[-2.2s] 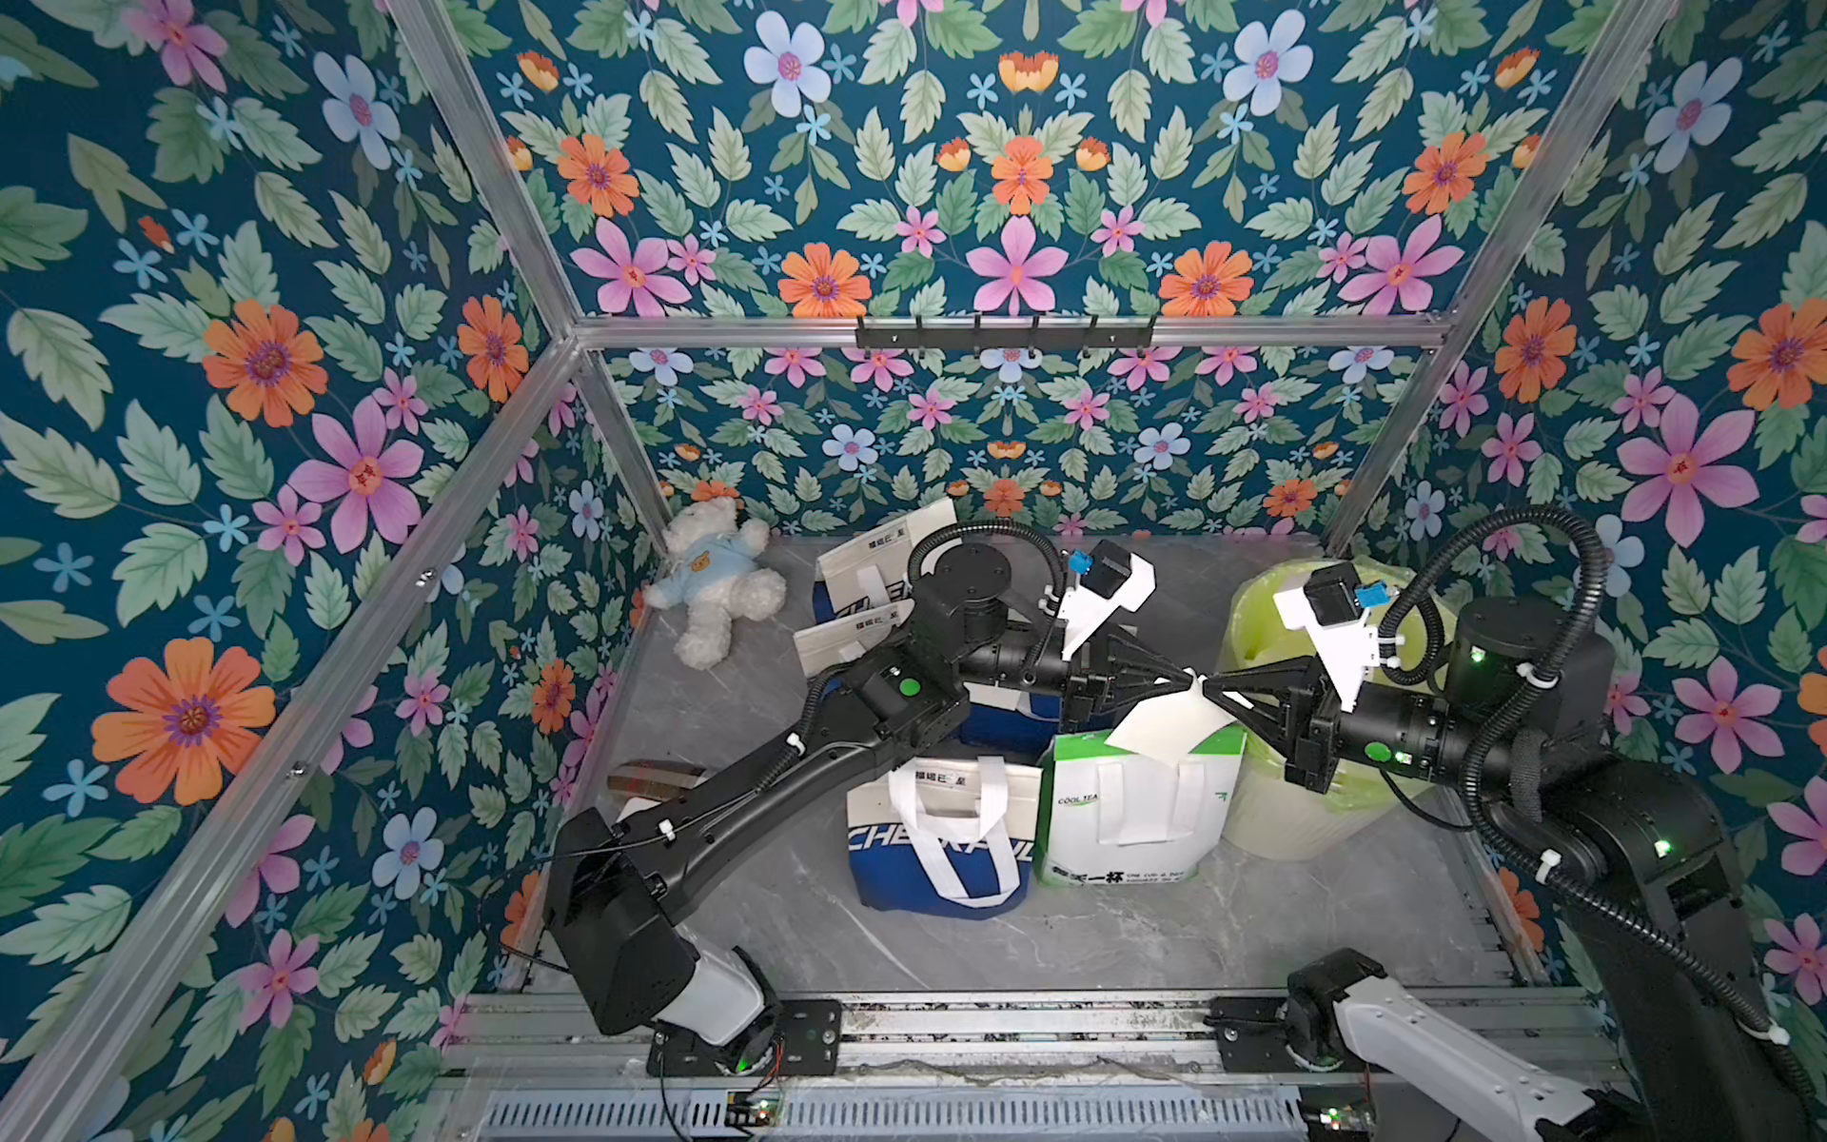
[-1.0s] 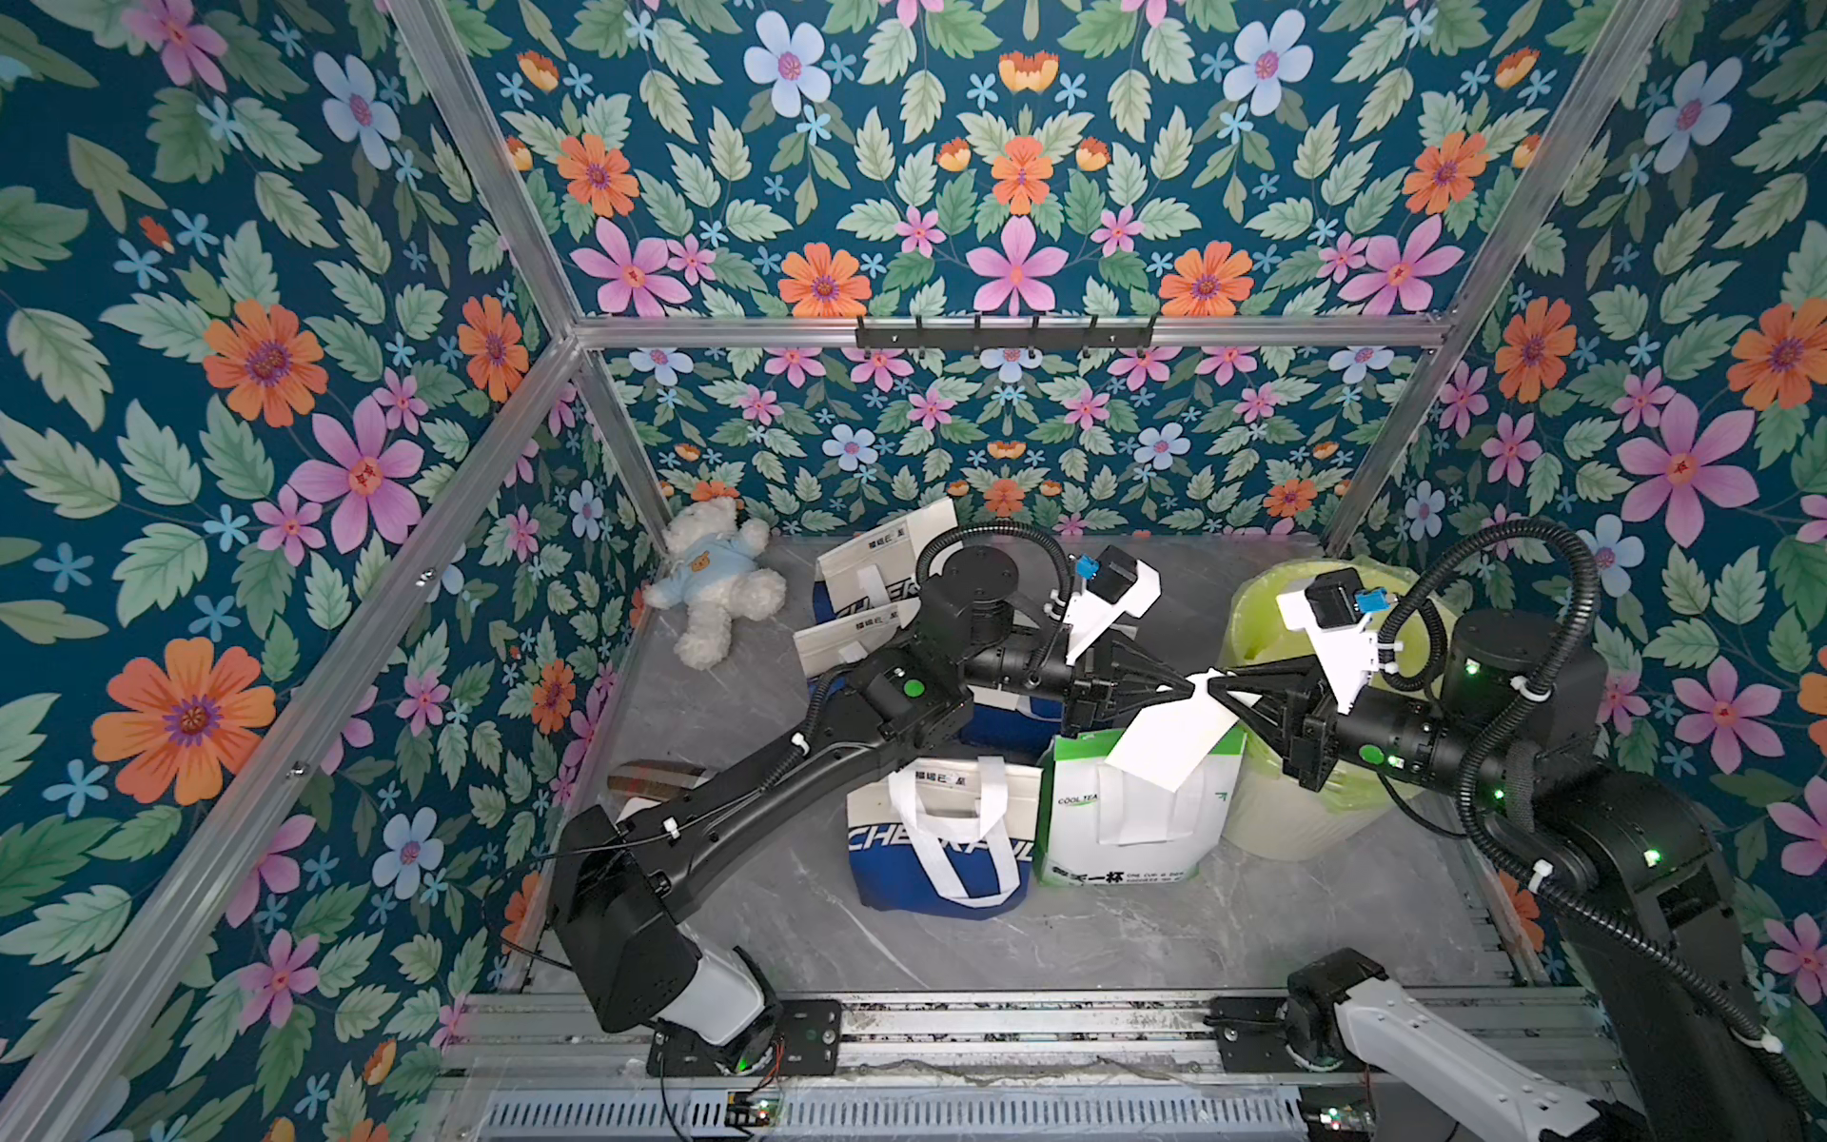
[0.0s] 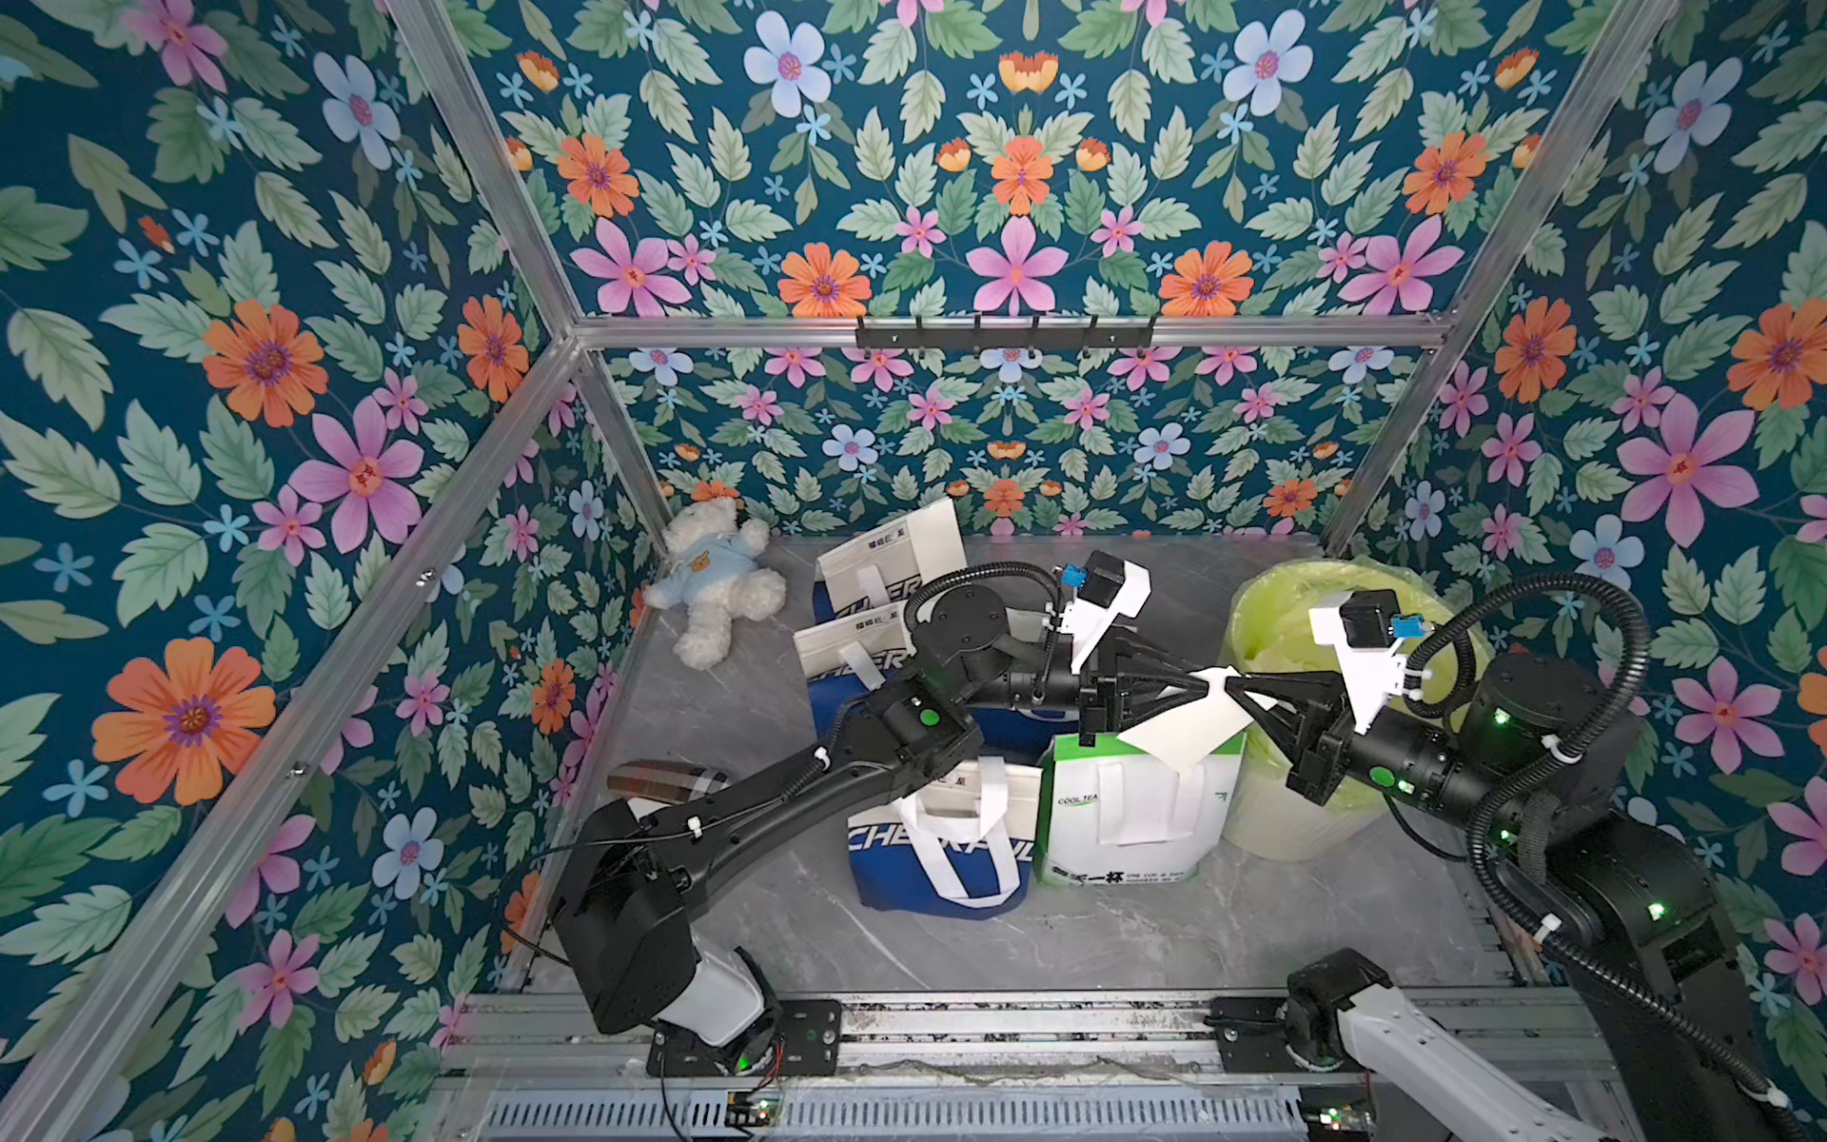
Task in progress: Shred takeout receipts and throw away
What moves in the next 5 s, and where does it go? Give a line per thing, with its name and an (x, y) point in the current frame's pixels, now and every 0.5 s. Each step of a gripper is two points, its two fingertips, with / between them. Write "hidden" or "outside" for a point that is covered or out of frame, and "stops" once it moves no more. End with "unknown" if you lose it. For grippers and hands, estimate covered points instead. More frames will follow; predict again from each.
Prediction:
white paper receipt: (1185, 722) (1179, 734) (1196, 702) (1198, 681) (1194, 704) (1184, 724) (1182, 741) (1183, 758) (1180, 776) stops
robot's left gripper: (1204, 670)/(1206, 684) (1213, 676)/(1214, 676) (1234, 659)/(1234, 659) (1224, 636)/(1224, 637) (1197, 635)/(1197, 636) (1198, 655)/(1198, 655) (1202, 679)/(1202, 679) (1202, 691)/(1202, 691) (1208, 709)/(1209, 710) stops
robot's right gripper: (1225, 680)/(1226, 679) (1223, 677)/(1224, 677) (1232, 687)/(1233, 686) (1226, 734)/(1227, 732) (1247, 717)/(1248, 716) (1357, 666)/(1367, 670) (1297, 662)/(1357, 697) (1256, 663)/(1275, 669) (1236, 700)/(1236, 687) (1225, 736)/(1230, 721) (1229, 719)/(1234, 712)

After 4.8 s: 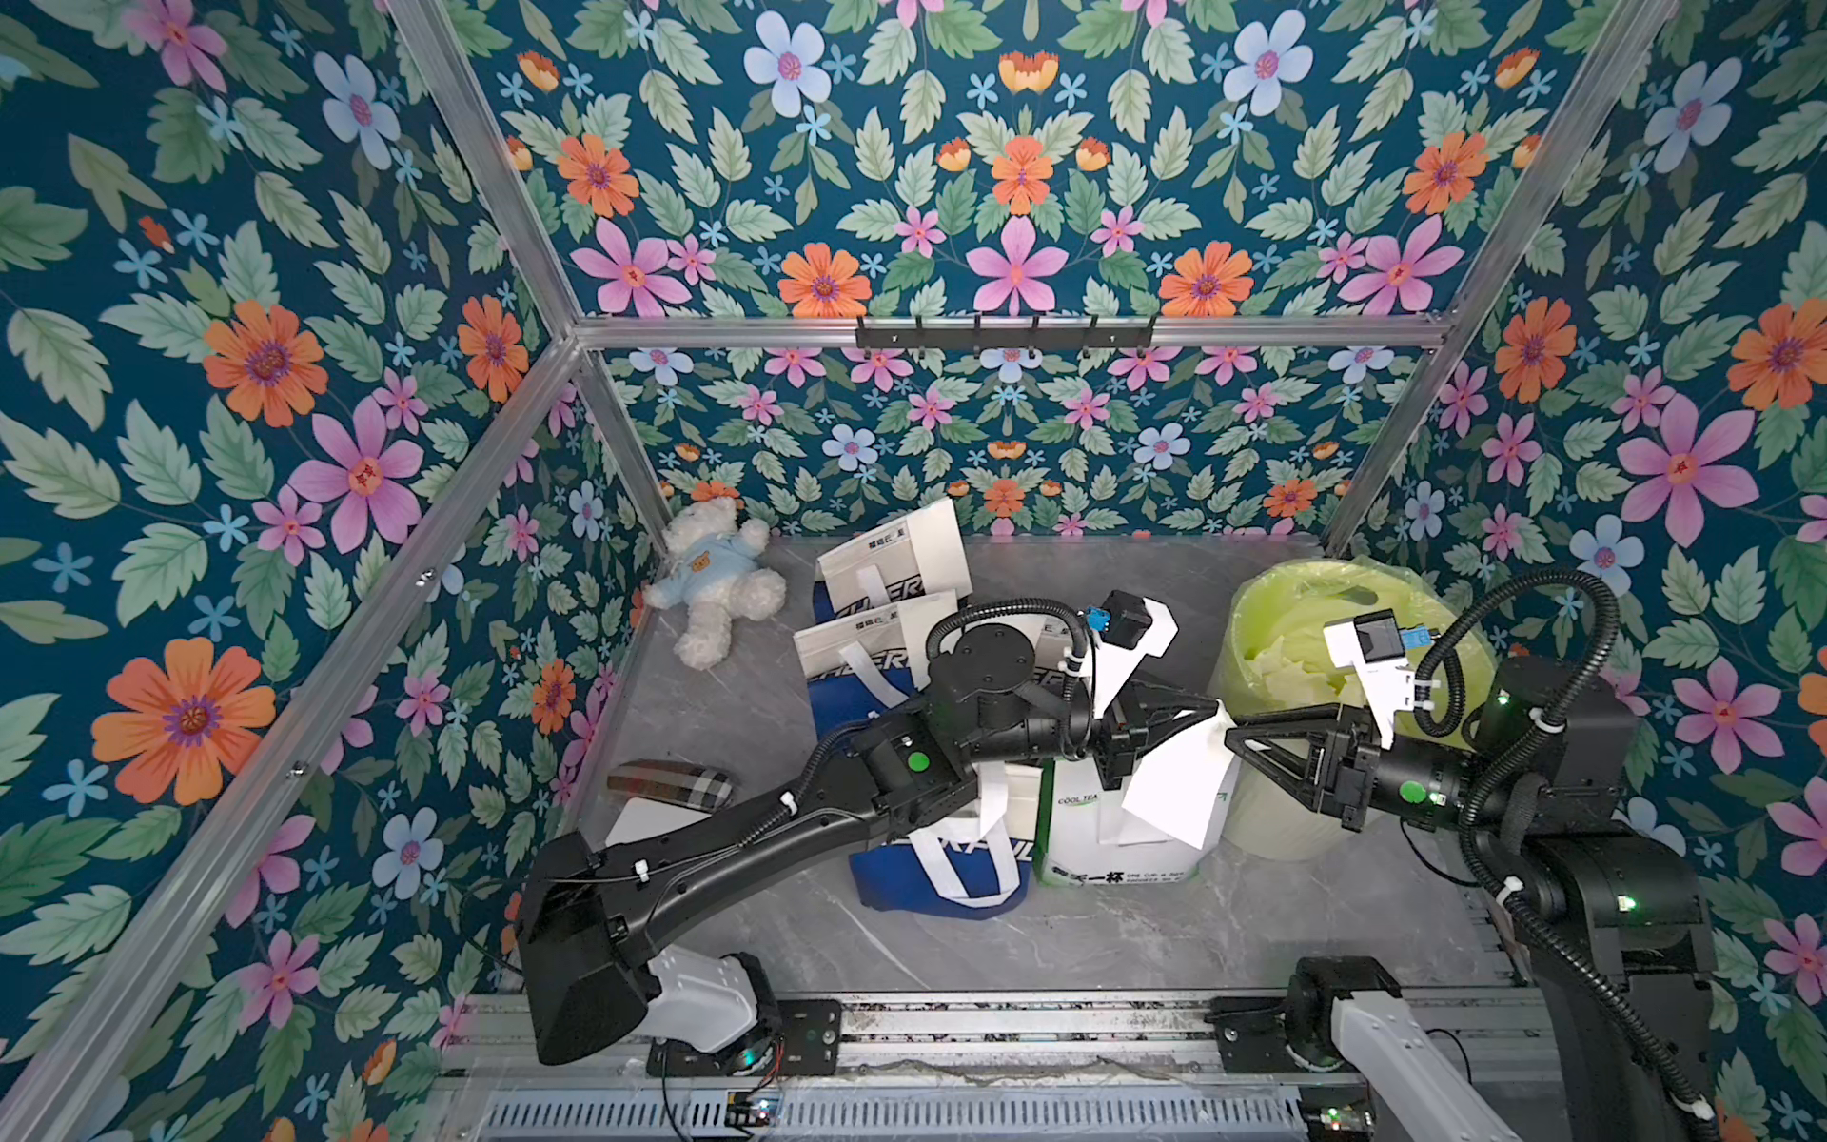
robot's left gripper: (1216, 705)/(1216, 705) (1221, 708)/(1221, 709) (1225, 712)/(1225, 713) (1223, 711)/(1223, 711) (1231, 742)/(1231, 743) (1187, 719)/(1187, 719) (1191, 716)/(1191, 717) (1196, 704)/(1196, 704) (1197, 692)/(1197, 692) (1205, 688)/(1205, 688) (1209, 659)/(1232, 709)
robot's right gripper: (1226, 732)/(1232, 722) (1231, 705)/(1232, 704) (1227, 704)/(1232, 701) (1221, 705)/(1222, 705) (1223, 701)/(1224, 701) (1285, 673)/(1287, 674) (1307, 674)/(1364, 709) (1252, 660)/(1260, 656) (1241, 706)/(1232, 688) stops

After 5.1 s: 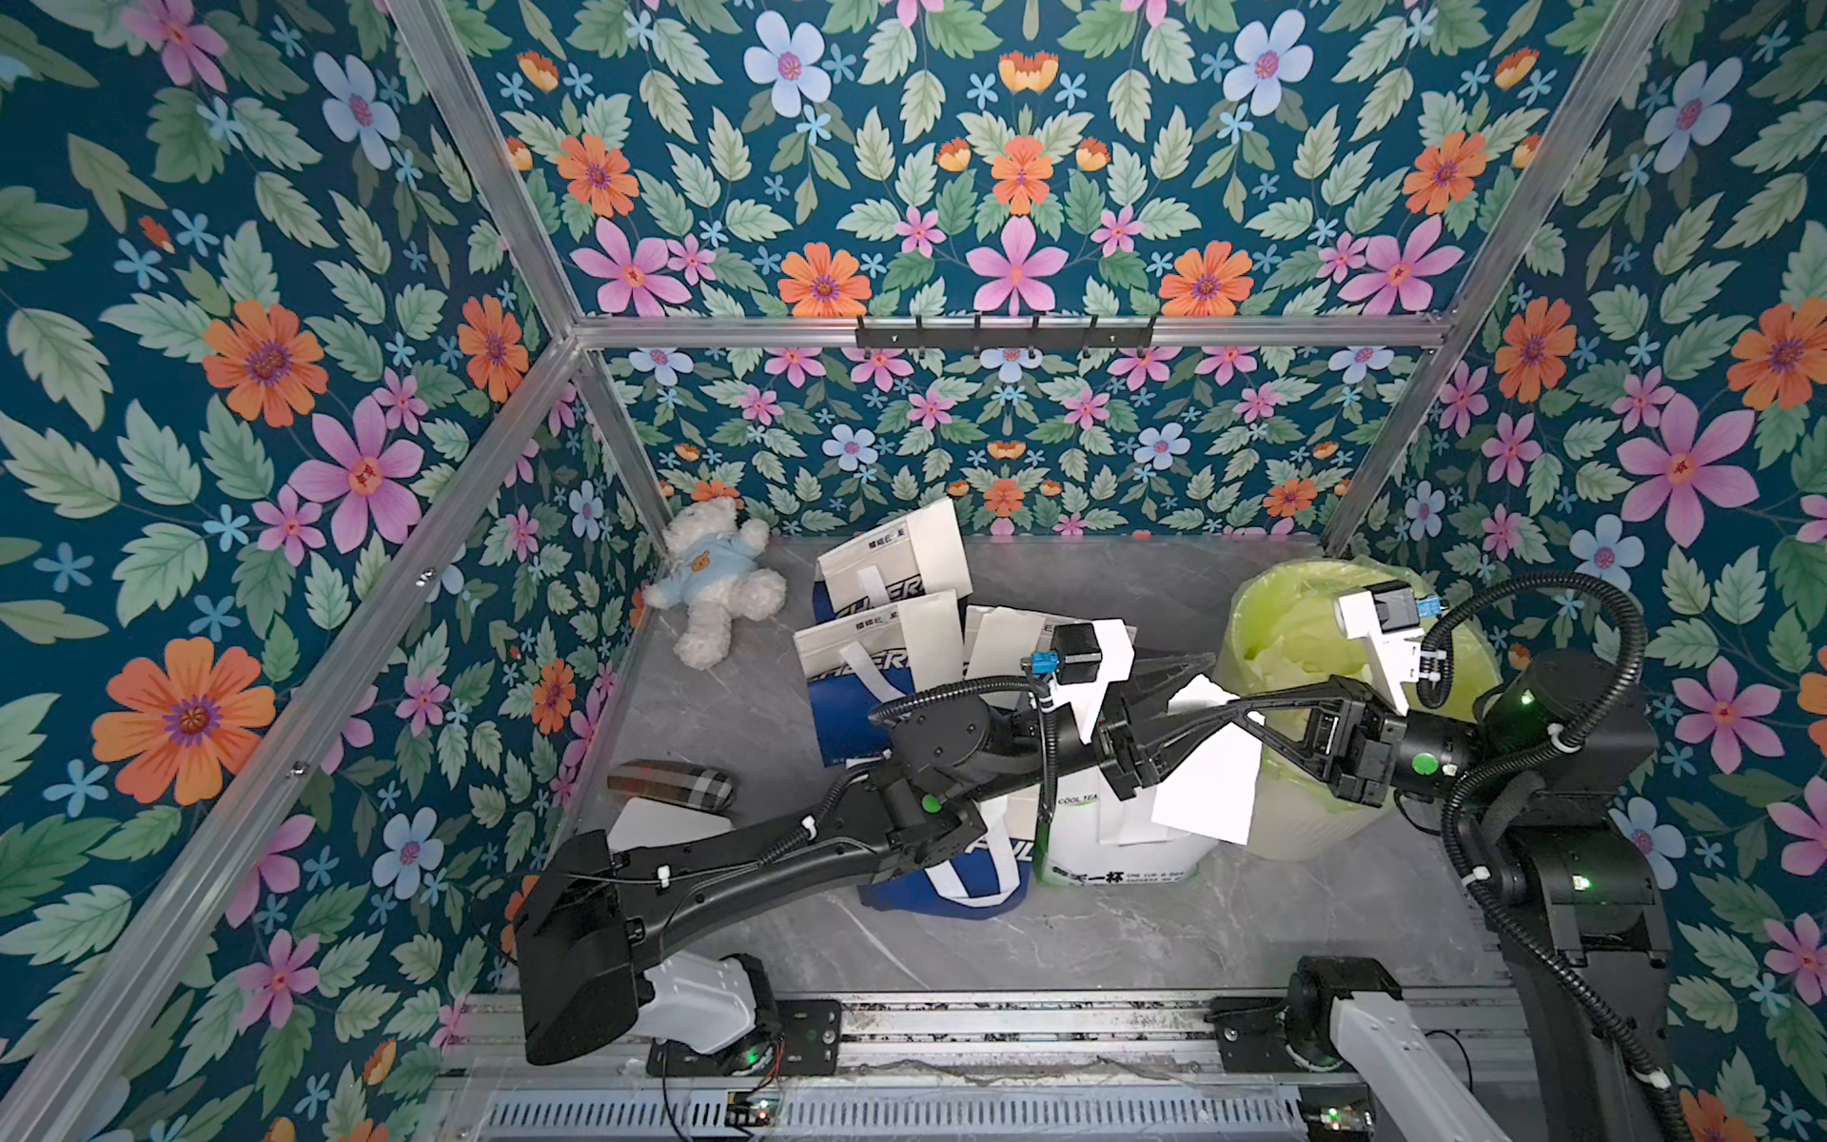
white paper receipt: (1207, 762) (1219, 777) (1226, 766) (1217, 772) (1205, 726) (1187, 700) (1223, 680) (1341, 682) (1346, 698) (1333, 716) (1317, 718)
robot's left gripper: (1212, 656)/(1234, 704) (1229, 691)/(1233, 698) (1229, 694)/(1231, 700) (1235, 697)/(1235, 698) (1236, 662)/(1237, 662) (1189, 564)/(1189, 564) (1299, 568)/(1300, 568) (1407, 559)/(1408, 560) (1356, 587)/(1415, 644) (1345, 596)/(1394, 671) (1339, 634)/(1365, 723)
robot's right gripper: (1229, 704)/(1228, 703) (1229, 710)/(1229, 709) (1230, 703)/(1230, 702) (1238, 728)/(1239, 727) (1246, 756)/(1247, 753) (1284, 739)/(1286, 737) (1364, 684)/(1384, 686) (1435, 701)/(1466, 708) (1366, 692)/(1420, 703) (1357, 697)/(1409, 711) (1368, 655)/(1431, 688)

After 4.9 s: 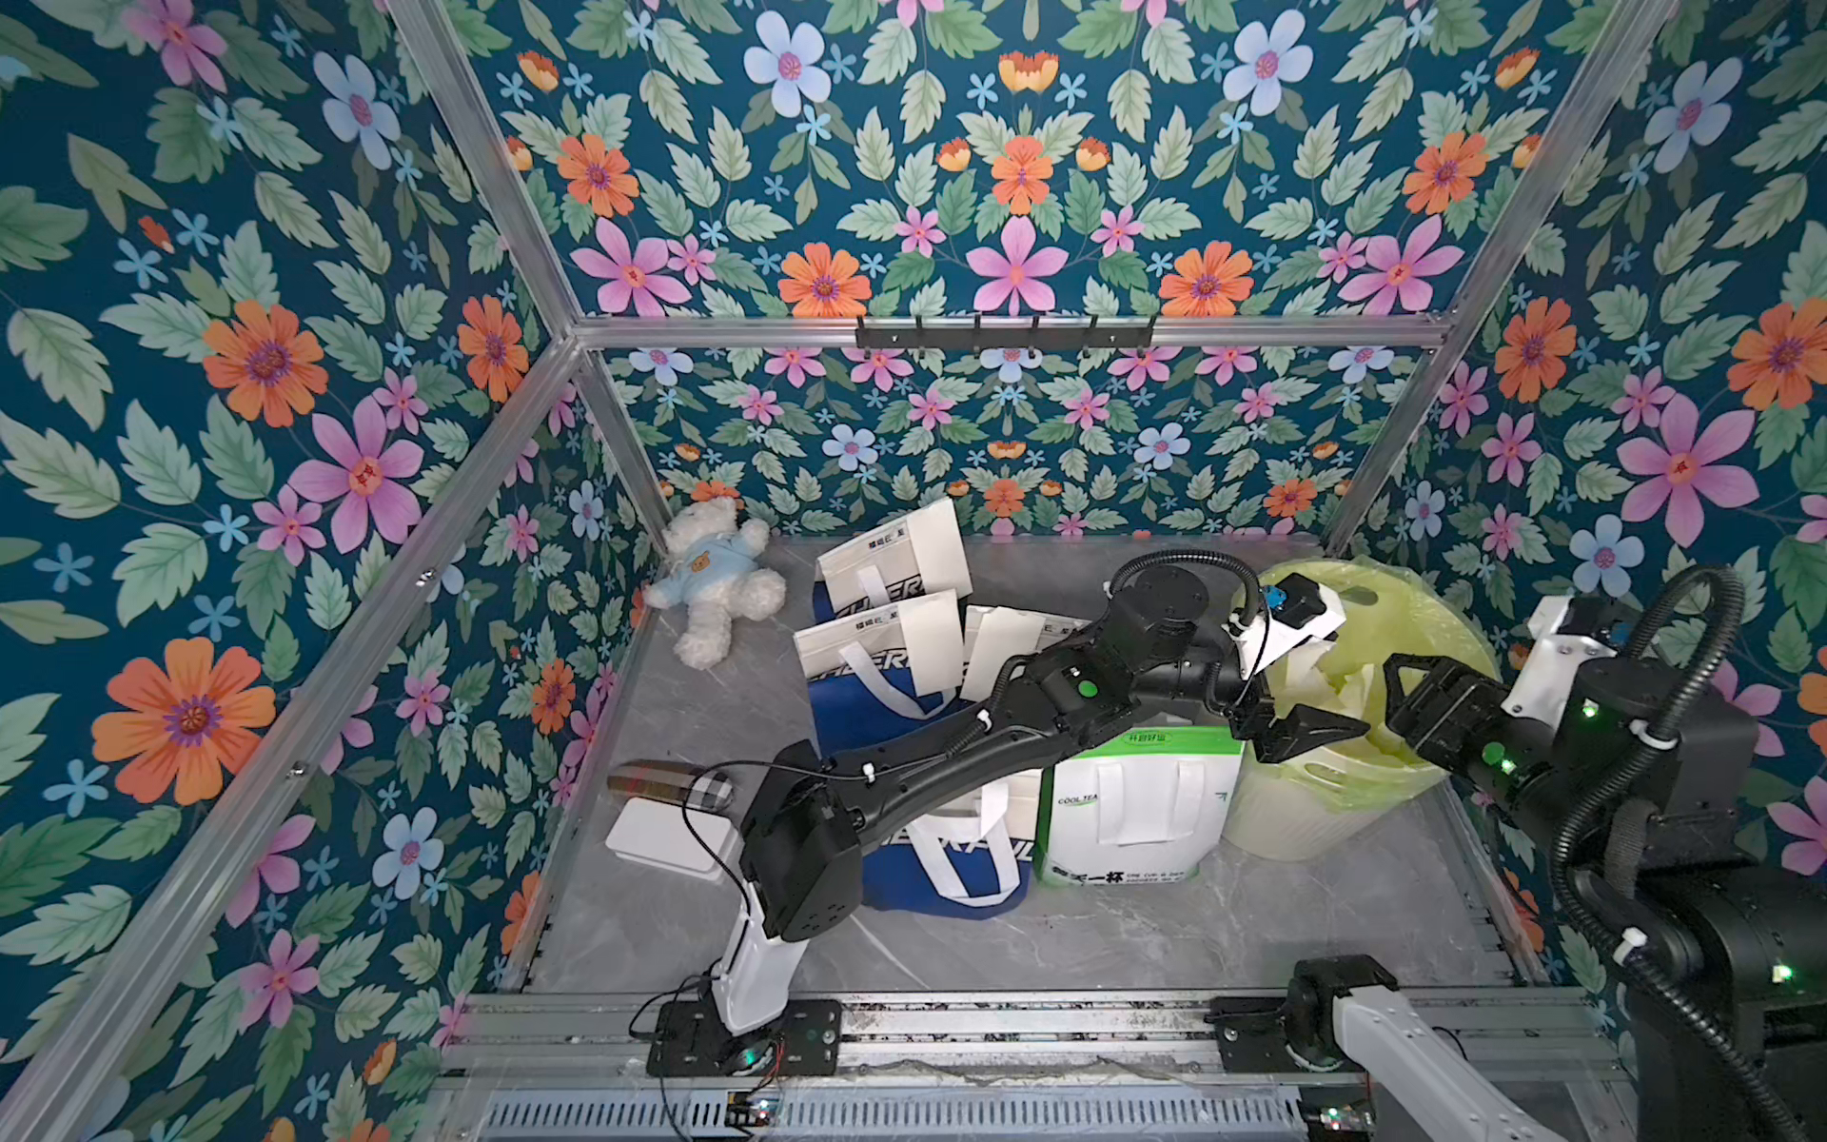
white paper receipt: (1319, 719) (1310, 711) (1316, 679) (1319, 622) (1332, 605) (1343, 588) (1336, 582) (1330, 580) hidden hidden hidden
robot's left gripper: (1335, 636)/(1364, 723) (1351, 642)/(1356, 656) (1362, 596)/(1363, 598) (1357, 529)/(1358, 531) (1361, 525)/(1361, 525) (1362, 522)/(1362, 523) (1351, 516)/(1351, 517) (1341, 541)/(1366, 561) (1327, 573)/(1391, 631) (1341, 634)/(1350, 719) (1350, 618)/(1355, 704)
robot's right gripper: (1387, 659)/(1449, 691) (1363, 674)/(1411, 718) (1321, 697)/(1393, 706) (1330, 650)/(1414, 669) (1304, 622)/(1375, 640) (1316, 618)/(1352, 625) (1349, 678)/(1351, 678) (1338, 674)/(1389, 691) (1352, 657)/(1413, 680) (1377, 607)/(1418, 644) (1313, 625)/(1341, 650)

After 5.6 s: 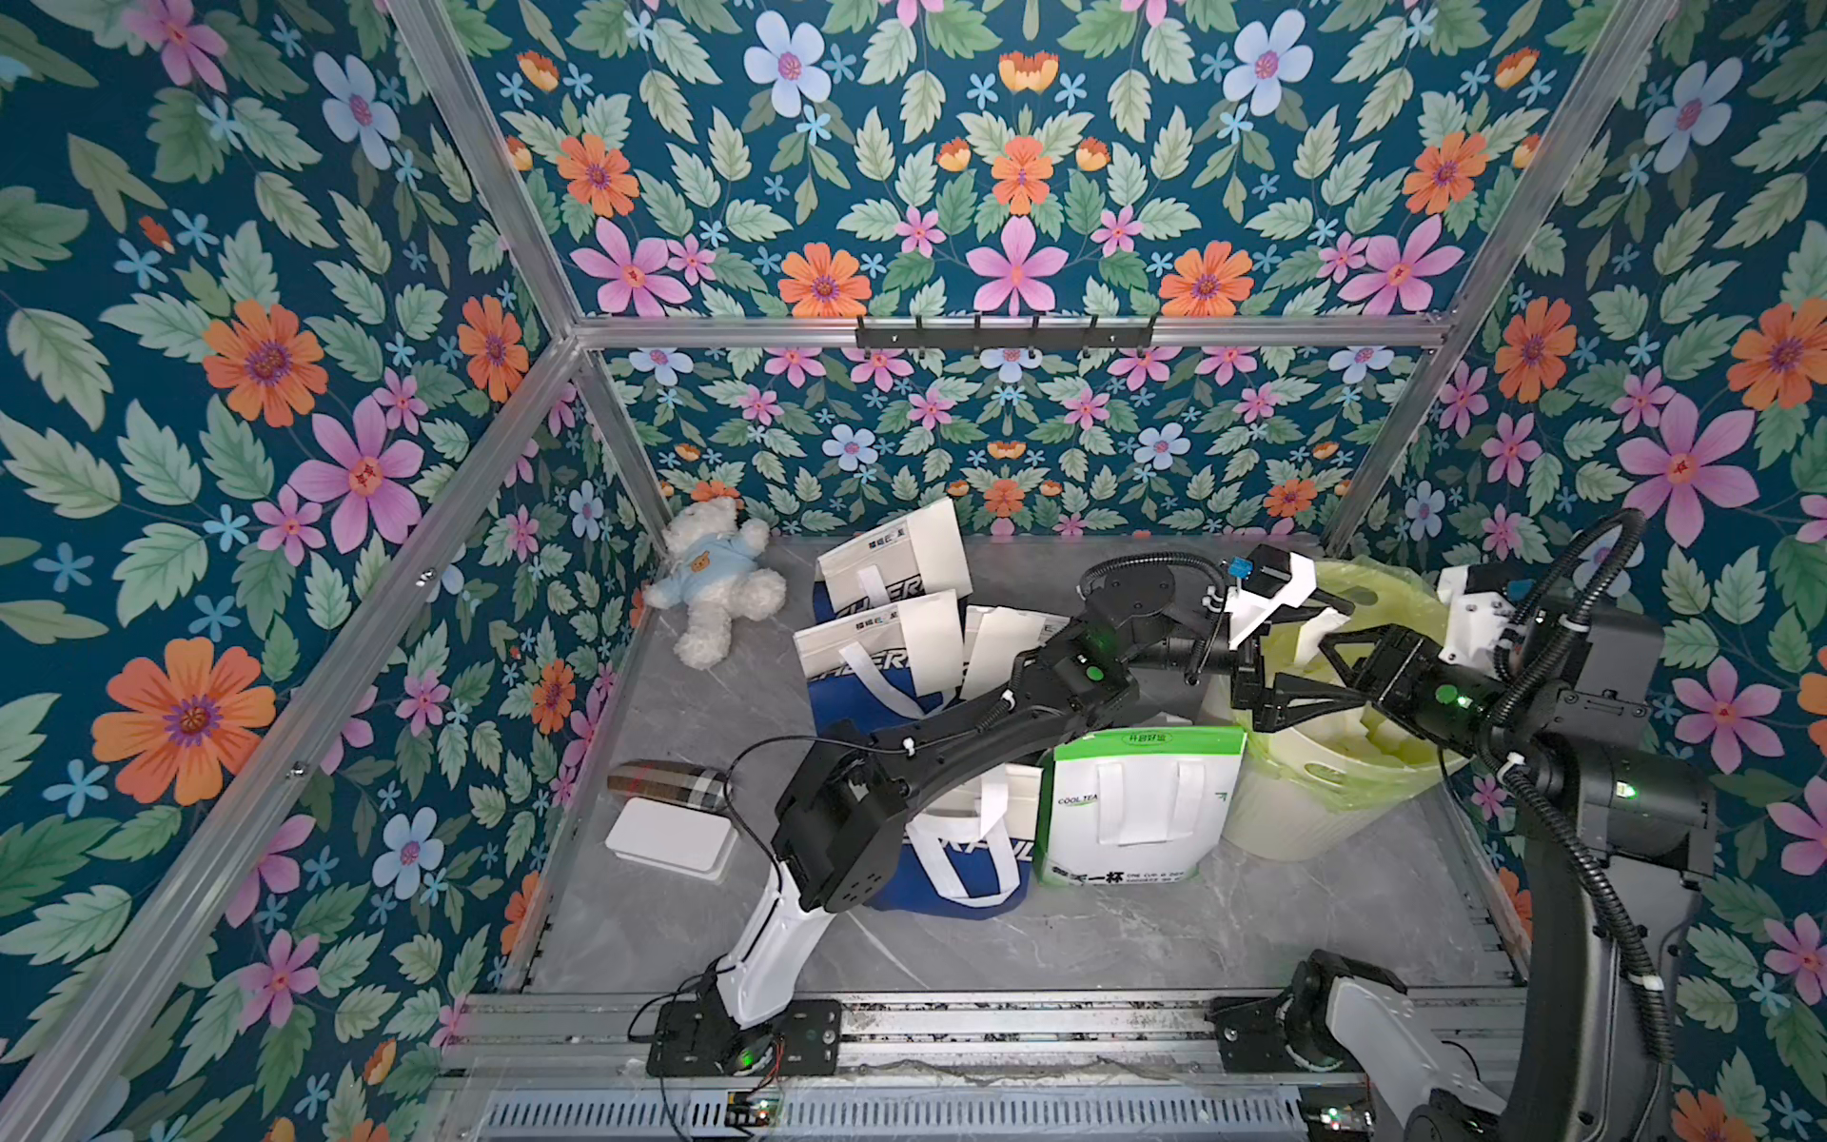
robot's left gripper: (1351, 606)/(1363, 691) (1355, 617)/(1370, 699) (1344, 626)/(1362, 707) (1227, 498)/(1266, 579) (1050, 546)/(1064, 600) (1001, 588)/(1009, 628) (1000, 643)/(1000, 646) (1004, 665)/(1005, 667) (1002, 666)/(1002, 668) (1007, 654)/(1007, 655) (1007, 651)/(1008, 653)
robot's right gripper: (1324, 641)/(1355, 663) (1313, 615)/(1337, 634) (1348, 662)/(1369, 675) (1320, 595)/(1346, 607) (1181, 615)/(1204, 619) (1102, 635)/(1133, 641) (1051, 635)/(1082, 639) (1017, 637)/(1043, 633) (1009, 639)/(1013, 637) (1004, 657)/(1015, 651) (1023, 652)/(1048, 642)

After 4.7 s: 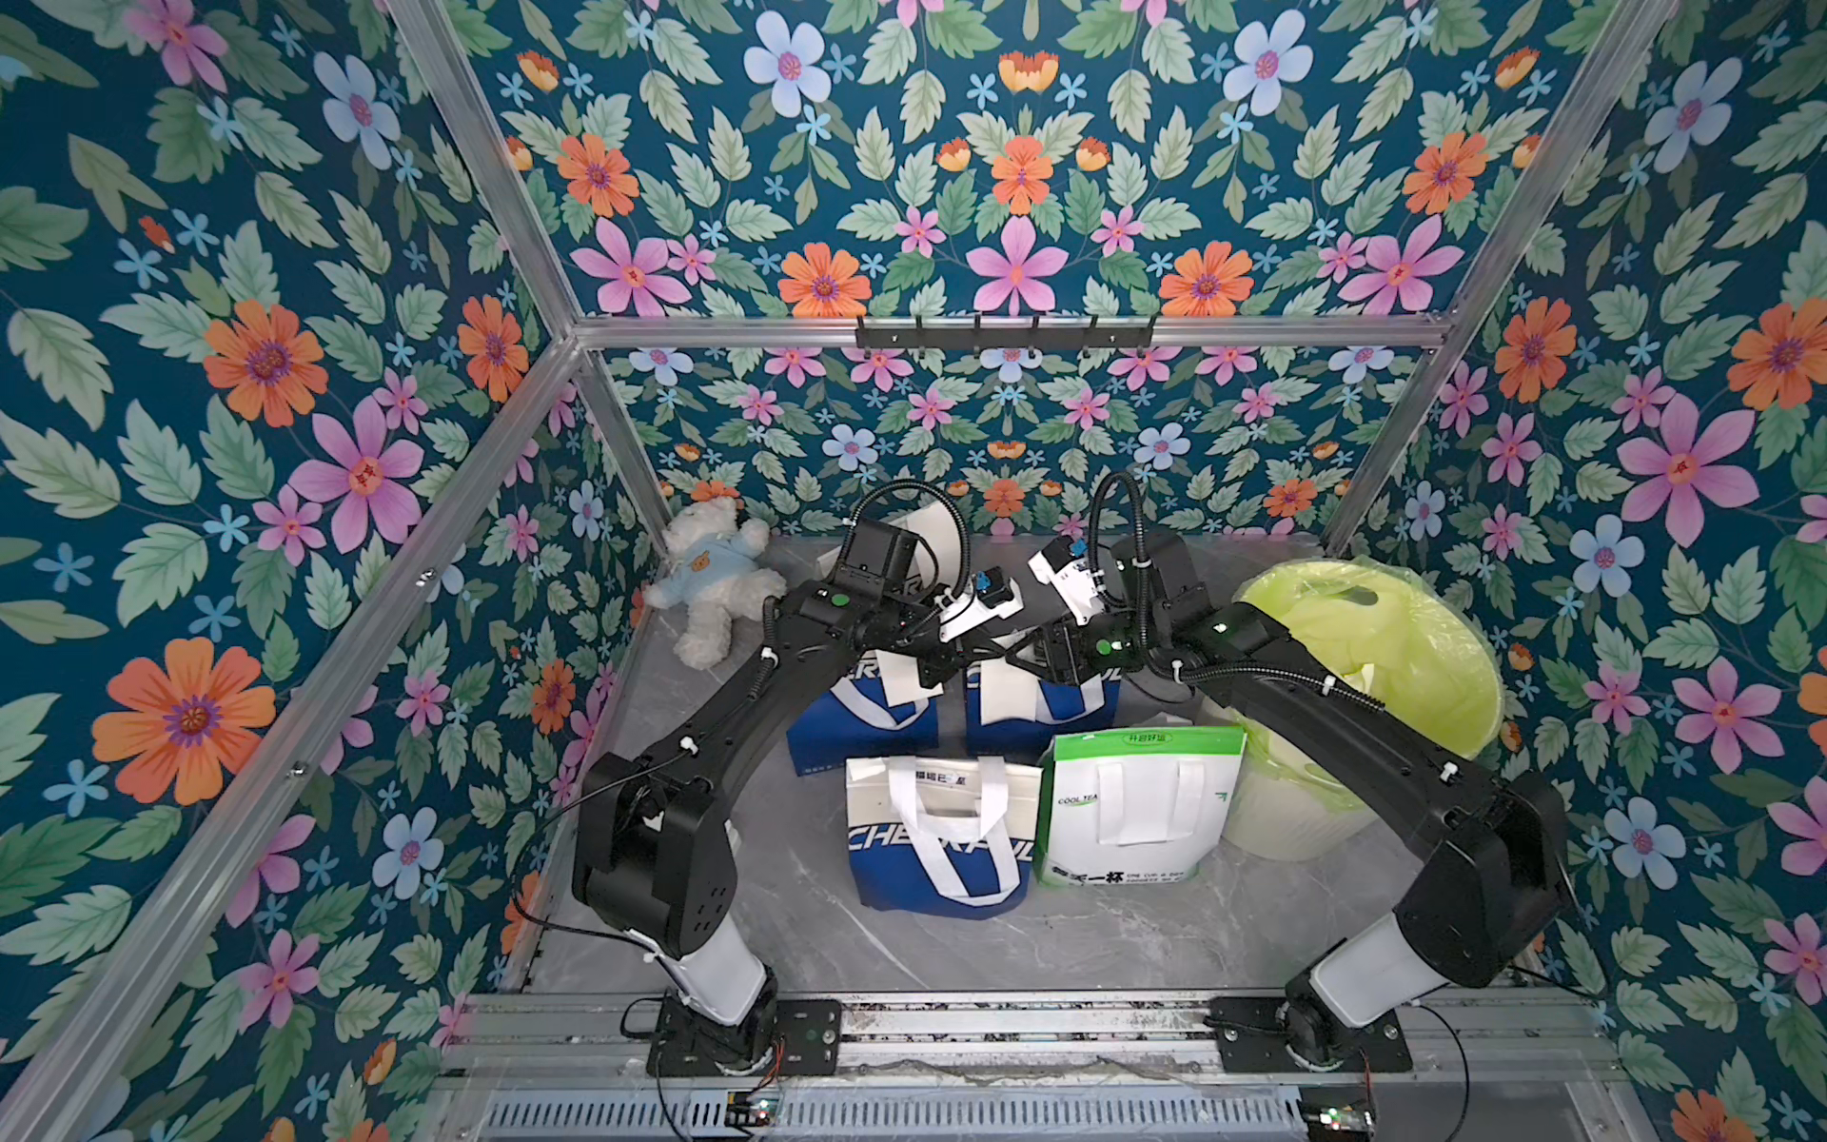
white paper receipt: (1008, 677) (1008, 677) (1002, 657) (1002, 652) (1005, 649) (1019, 652) (1033, 656) (1080, 671) (1134, 689) (1188, 707) (1210, 719)
blue and white takeout bag: (1039, 682) (1036, 682) (1033, 674) (1040, 669) (1048, 665) (1062, 667) (1076, 668) stops
robot's left gripper: (1007, 651)/(1007, 653) (1008, 650)/(1008, 652) (972, 609)/(994, 681) (955, 620)/(967, 683) (992, 605)/(997, 626) (1028, 630)/(1028, 631) (1030, 629)/(1030, 630) (1031, 631)/(1032, 632) (988, 550)/(1026, 621) (1094, 510)/(1127, 574) (1172, 629)/(1193, 700)
robot's right gripper: (1008, 654)/(1027, 645) (1011, 651)/(1026, 645) (1013, 644)/(1015, 643) (1017, 632)/(1019, 631) (1018, 635)/(1019, 635) (1031, 630)/(1049, 633) (1043, 620)/(1044, 620) (1079, 556)/(1080, 557) (1145, 562)/(1146, 562) (1195, 660)/(1196, 659) (1210, 677)/(1211, 676)

